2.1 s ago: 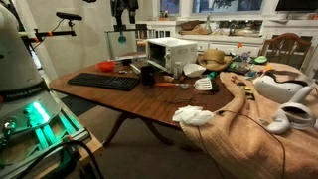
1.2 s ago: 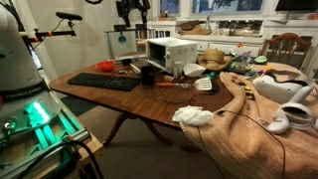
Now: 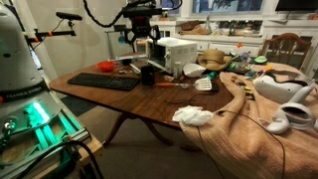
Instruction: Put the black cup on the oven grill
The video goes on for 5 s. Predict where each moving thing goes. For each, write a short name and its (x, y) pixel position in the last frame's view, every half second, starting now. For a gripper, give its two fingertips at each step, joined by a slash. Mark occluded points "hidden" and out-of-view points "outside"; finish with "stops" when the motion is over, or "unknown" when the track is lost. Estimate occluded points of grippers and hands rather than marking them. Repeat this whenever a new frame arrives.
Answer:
black cup: (148, 75) (148, 75) (148, 75) (148, 75) (148, 75) (148, 75) (148, 75) (148, 75) (148, 75) (147, 72) (144, 62)
gripper: (154, 50)/(135, 52) (150, 52)/(133, 54) (152, 62)/(136, 65) (154, 66)/(139, 69) (157, 69)/(144, 72) (157, 73)/(145, 76) (155, 75)/(144, 77) (154, 75)/(148, 77) (153, 76)/(150, 76) (153, 74)/(151, 74) (148, 64)/(145, 64)

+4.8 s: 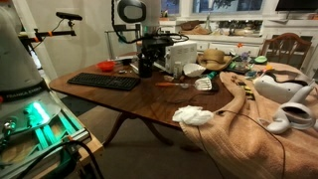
black cup: (145, 68) (143, 52) (144, 34) (154, 31) (164, 27) (169, 28) (172, 31) (175, 34) stops
gripper: (150, 69)/(147, 69) (146, 52)/(143, 53) (146, 32)/(142, 32) (152, 23)/(149, 23) (164, 24)/(161, 25) (171, 27)/(169, 28) (174, 30)/(172, 31) (175, 33)/(172, 33) (175, 33)/(172, 34) (177, 32)/(170, 32) (175, 24)/(161, 25)

